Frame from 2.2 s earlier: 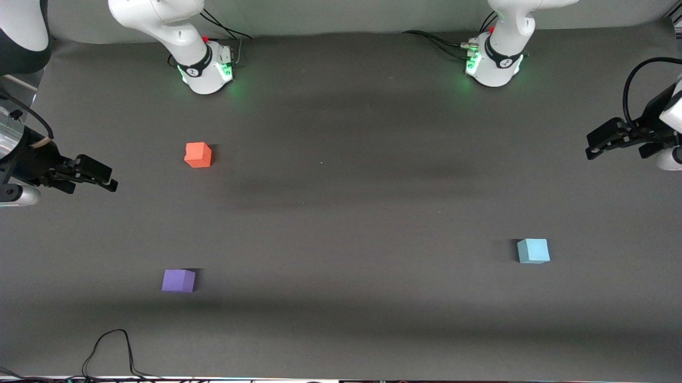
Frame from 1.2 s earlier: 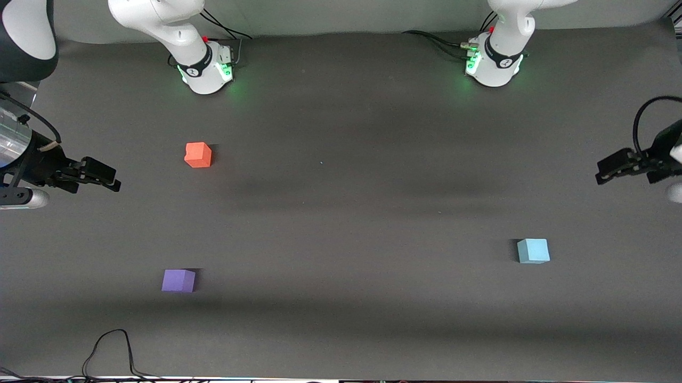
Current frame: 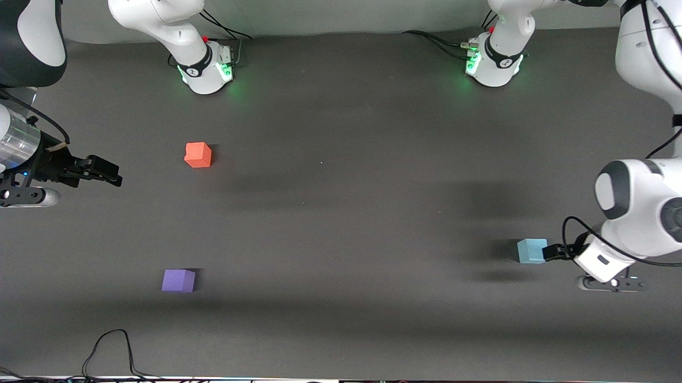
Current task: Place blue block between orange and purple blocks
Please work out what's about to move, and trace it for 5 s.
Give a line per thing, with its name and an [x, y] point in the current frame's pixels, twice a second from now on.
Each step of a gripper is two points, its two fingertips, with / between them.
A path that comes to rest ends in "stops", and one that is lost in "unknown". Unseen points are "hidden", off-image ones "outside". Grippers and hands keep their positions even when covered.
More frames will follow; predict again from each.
light blue block: [533, 251] [533, 251] [533, 251] hidden hidden hidden hidden hidden [325, 185] stops
robot's left gripper: [548, 258]/[583, 258] [525, 251]/[556, 253] [522, 251]/[547, 252] [528, 253]/[545, 254] [560, 246]/[579, 247] [500, 226]/[520, 226] [382, 199]/[401, 198] [317, 181]/[333, 180] [316, 186]/[331, 184] [308, 187]/[336, 184] [348, 207]/[382, 200]

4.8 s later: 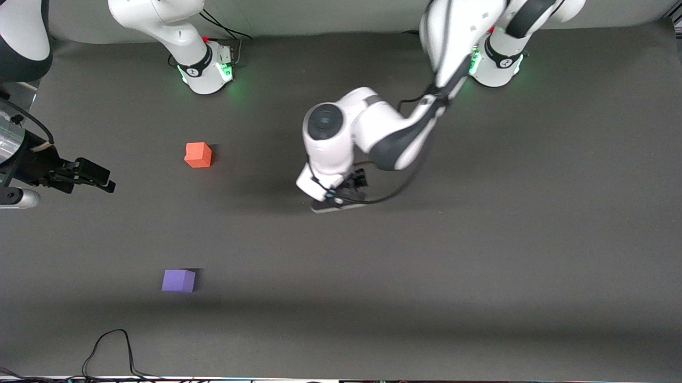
light blue block: [325, 185] [325, 185] [325, 185] [325, 185] [325, 185] [325, 185] [325, 185] [315, 186] [235, 210] [197, 221] [196, 222]
robot's left gripper: [322, 196]/[353, 191] [459, 224]/[497, 218] [570, 210]/[613, 208] [599, 181]/[646, 179] [607, 160]/[656, 157] [605, 158]/[654, 156] stops
robot's right gripper: [74, 189]/[112, 189] [114, 185]/[151, 181] [216, 187]/[249, 176] [296, 184]/[326, 175] [303, 183]/[331, 178] [308, 183]/[335, 180] [314, 183]/[334, 181] [308, 187]/[324, 186] [230, 208]/[248, 208] [166, 215]/[183, 214] [186, 217]/[201, 216]

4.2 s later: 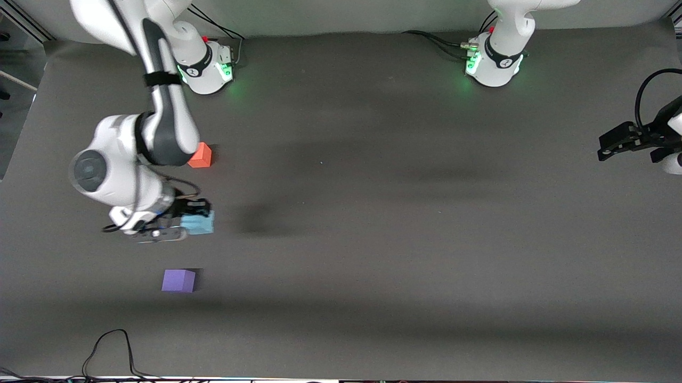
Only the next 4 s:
robot's right gripper: [191, 215]/[209, 214] [174, 216]/[190, 216] [186, 217]/[201, 216] [185, 217]/[201, 217] [181, 218]/[208, 217] [171, 224]/[199, 219] [148, 208]/[180, 199] [109, 178]/[145, 168] [74, 130]/[115, 122]

